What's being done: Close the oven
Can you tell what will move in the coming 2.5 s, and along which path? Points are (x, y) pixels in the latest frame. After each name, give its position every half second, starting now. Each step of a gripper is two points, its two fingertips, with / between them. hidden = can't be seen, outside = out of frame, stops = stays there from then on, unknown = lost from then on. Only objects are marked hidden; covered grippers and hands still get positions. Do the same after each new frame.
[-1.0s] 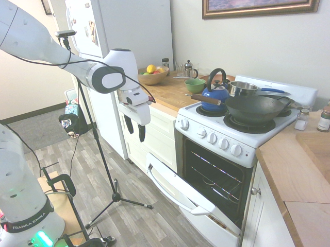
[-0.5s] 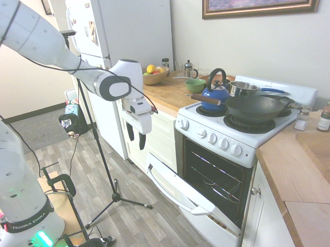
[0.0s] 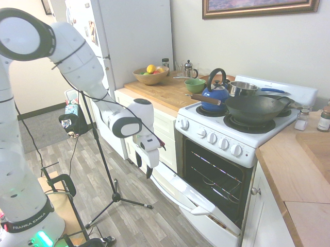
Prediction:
white oven door: (193, 196) (193, 196) (193, 195) (195, 194) (202, 188) (208, 184)
gripper: (149, 177)/(141, 167) (155, 183)/(146, 173) (165, 184)/(157, 175) (170, 182)/(162, 173) (176, 164)/(167, 157) (190, 149)/(180, 143)

